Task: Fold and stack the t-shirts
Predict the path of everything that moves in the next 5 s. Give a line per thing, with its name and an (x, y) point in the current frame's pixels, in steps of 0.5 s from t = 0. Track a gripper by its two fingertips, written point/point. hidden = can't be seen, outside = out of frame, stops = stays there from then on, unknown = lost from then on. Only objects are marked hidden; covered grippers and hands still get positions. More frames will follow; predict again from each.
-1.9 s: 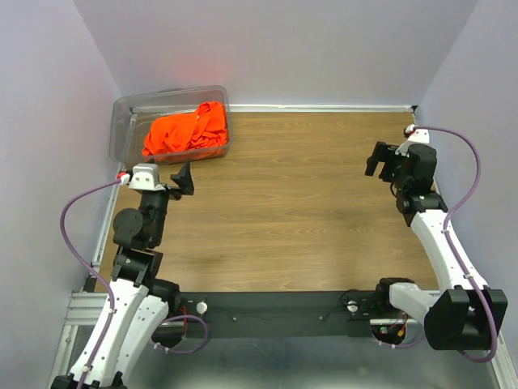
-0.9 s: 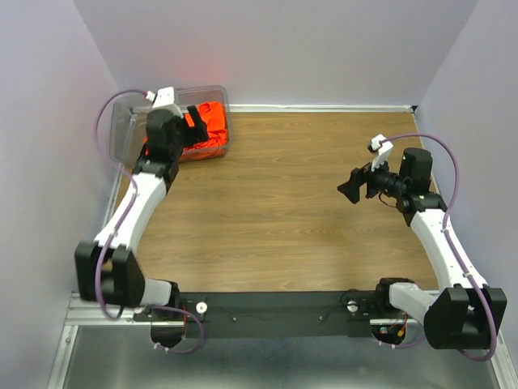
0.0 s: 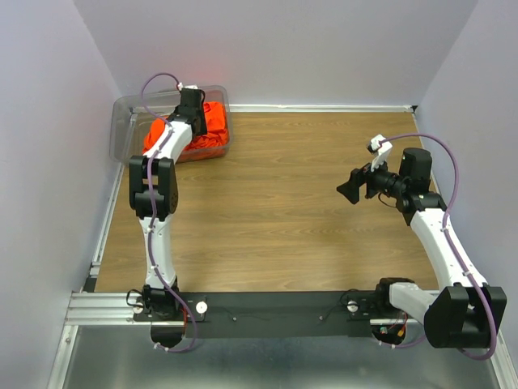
orange t-shirt: (188, 131) (188, 131) (197, 115) (249, 125) (281, 179) (284, 220) stops
robot's left gripper: (188, 133)/(198, 131) (190, 134)/(190, 134) (180, 64)/(180, 64) (222, 11)/(222, 11) (278, 60)/(278, 60) (287, 143)/(287, 143) (295, 110)/(309, 115) (216, 106)/(247, 112) (153, 174)/(185, 175) stops
robot's right gripper: (338, 187)/(356, 174) (338, 187)/(356, 174) (338, 187)/(356, 174) (339, 187)/(357, 174) (343, 185)/(363, 173) (343, 185)/(363, 173) (337, 189)/(354, 176) (308, 205)/(316, 189) (250, 193)/(262, 176) (258, 185)/(268, 166) (266, 185)/(271, 169)

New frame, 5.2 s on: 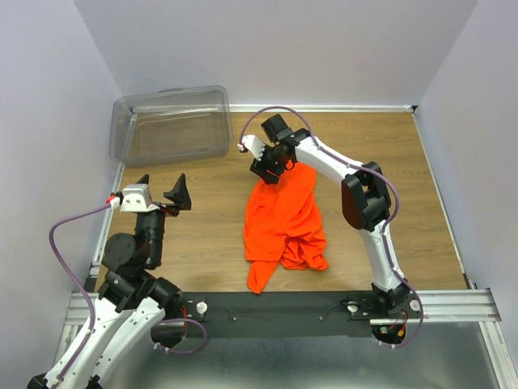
orange t-shirt: (284, 220) (284, 220) (288, 219) (309, 218) (329, 219) (329, 219) (329, 219) (329, 219) (325, 216) (313, 204) (308, 197)
robot's left gripper: (150, 174)/(182, 173) (150, 174)/(182, 173) (151, 173)/(183, 173) (199, 167)/(224, 173) (249, 197)/(267, 201) (278, 219)/(293, 225) (288, 224)/(296, 228) (284, 225)/(292, 229) (284, 218)/(284, 218) (254, 179)/(254, 179) (253, 161)/(258, 162)
robot's right gripper: (265, 184)/(270, 170) (266, 179)/(266, 179) (293, 161)/(293, 161) (380, 201)/(380, 201) (396, 214)/(396, 214) (393, 213)/(394, 213) (391, 212)/(392, 212) (391, 212)/(391, 211) (391, 211)/(391, 211) (403, 199)/(403, 199) (411, 206)/(411, 206)

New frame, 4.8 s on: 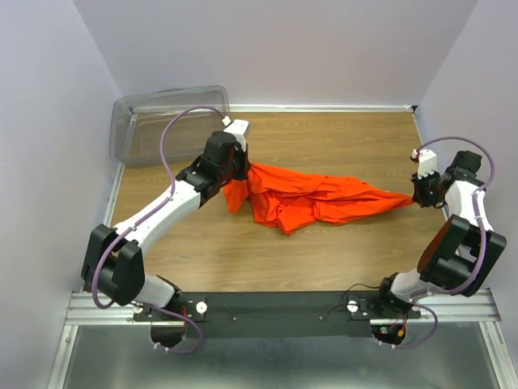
orange t-shirt: (306, 197) (310, 198) (310, 205) (309, 216) (307, 227) (309, 231) (309, 231) (309, 231) (309, 231) (310, 225) (312, 205)
robot's left gripper: (249, 165)/(249, 165) (250, 156)/(263, 159) (225, 184)/(245, 191) (208, 184)/(230, 188) (213, 188)/(234, 191) (229, 201)/(248, 203) (235, 215)/(253, 214) stops
robot's right gripper: (414, 199)/(414, 199) (397, 213)/(406, 207) (322, 239)/(318, 220) (288, 225)/(288, 220) (282, 240)/(282, 240) (306, 208)/(307, 196) (314, 187)/(320, 180) (315, 183)/(321, 177) (317, 181)/(318, 181) (317, 171)/(317, 171) (341, 118)/(341, 118)

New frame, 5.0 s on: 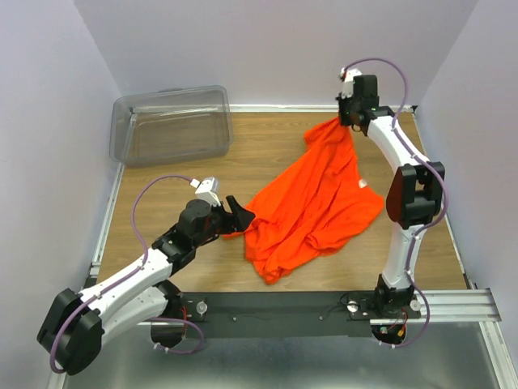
orange t-shirt: (312, 205) (319, 191) (323, 182) (323, 182) (323, 184) (311, 203) (298, 218) (297, 220) (297, 220) (304, 216) (338, 198)
robot's left gripper: (236, 215)/(254, 214) (238, 206)/(257, 207) (241, 212)/(259, 211) (245, 208)/(259, 205) (246, 192)/(250, 191) (242, 164)/(242, 164) (238, 153)/(246, 152) (214, 179)/(231, 178) (223, 219)/(238, 216) (225, 219)/(240, 216) (235, 226)/(250, 223)
robot's right gripper: (341, 118)/(341, 118) (335, 142)/(351, 133) (295, 247)/(289, 229) (284, 230)/(283, 228) (291, 237)/(291, 237) (292, 231)/(292, 231) (299, 269)/(292, 258) (334, 186)/(341, 179) (357, 186)/(365, 186) (378, 173)/(378, 173) (389, 170)/(405, 168)

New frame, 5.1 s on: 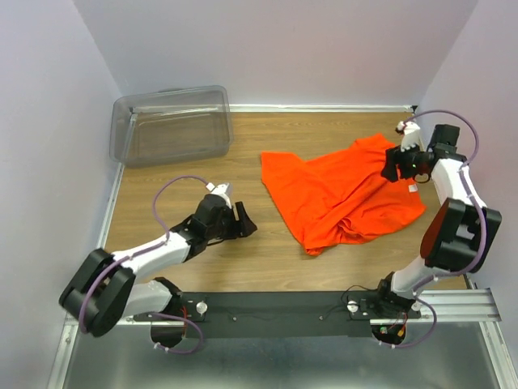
orange t-shirt: (345, 194) (345, 194) (345, 194) (341, 197) (323, 207) (321, 210) (321, 210) (314, 209) (287, 205) (272, 214) (261, 229)
robot's left gripper: (241, 228)/(256, 227) (249, 202)/(265, 202) (228, 200)/(247, 198) (218, 205)/(235, 201) (225, 207)/(242, 204) (223, 215)/(238, 211) (227, 227)/(239, 219) (229, 214)/(229, 214) (210, 148)/(210, 148) (207, 138)/(207, 138) (191, 181)/(191, 181)
robot's right gripper: (380, 174)/(394, 168) (325, 206)/(328, 192) (282, 223)/(288, 210) (281, 213)/(281, 213) (274, 179)/(274, 179) (287, 223)/(287, 204) (283, 272)/(279, 254) (270, 259)/(270, 259) (269, 230)/(269, 230) (273, 271)/(271, 269) (308, 179)/(313, 171)

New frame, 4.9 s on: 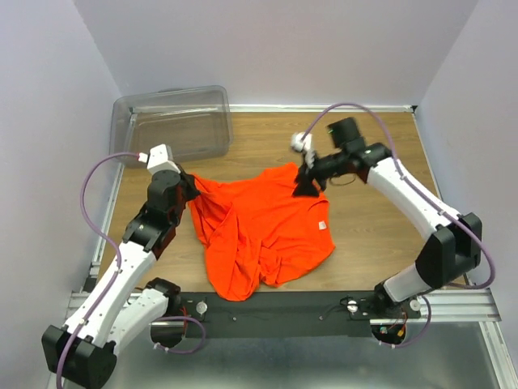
orange t-shirt: (261, 229) (261, 229) (263, 229) (303, 233) (312, 233) stops
robot's left gripper: (192, 176)/(192, 176) (197, 188)/(197, 188) (201, 188)/(201, 188) (211, 189)/(211, 189) (222, 193)/(222, 193) (223, 202)/(223, 202) (223, 201)/(223, 201) (223, 196)/(223, 196) stops
robot's right gripper: (291, 196)/(293, 185) (319, 189)/(327, 185) (322, 200)/(322, 200) (389, 205)/(389, 205) (371, 169)/(380, 167) (343, 179)/(346, 179) (348, 178)/(348, 178) (346, 184)/(352, 182) (347, 181)/(354, 180) (347, 184)/(347, 184) (352, 198)/(352, 198)

